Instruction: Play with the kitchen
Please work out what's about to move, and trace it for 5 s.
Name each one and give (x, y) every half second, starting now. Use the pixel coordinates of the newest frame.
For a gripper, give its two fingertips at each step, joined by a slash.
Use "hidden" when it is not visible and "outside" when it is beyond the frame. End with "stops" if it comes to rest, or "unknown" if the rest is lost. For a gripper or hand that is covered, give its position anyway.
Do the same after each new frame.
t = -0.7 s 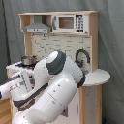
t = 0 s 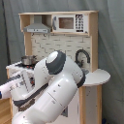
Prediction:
white robot gripper: (32, 79)/(34, 84) (32, 79)/(34, 84) (31, 79)/(34, 84) (31, 79)/(34, 83) (31, 80)/(34, 83) (30, 80)/(35, 83) (30, 81)/(35, 83) (30, 81)/(35, 82) (30, 81)/(35, 82) (29, 80)/(36, 83) (27, 79)/(36, 84)

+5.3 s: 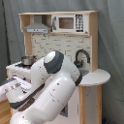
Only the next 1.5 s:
white robot gripper: (25, 79)/(34, 84) (19, 79)/(28, 84) (14, 79)/(23, 85) (7, 78)/(17, 85)

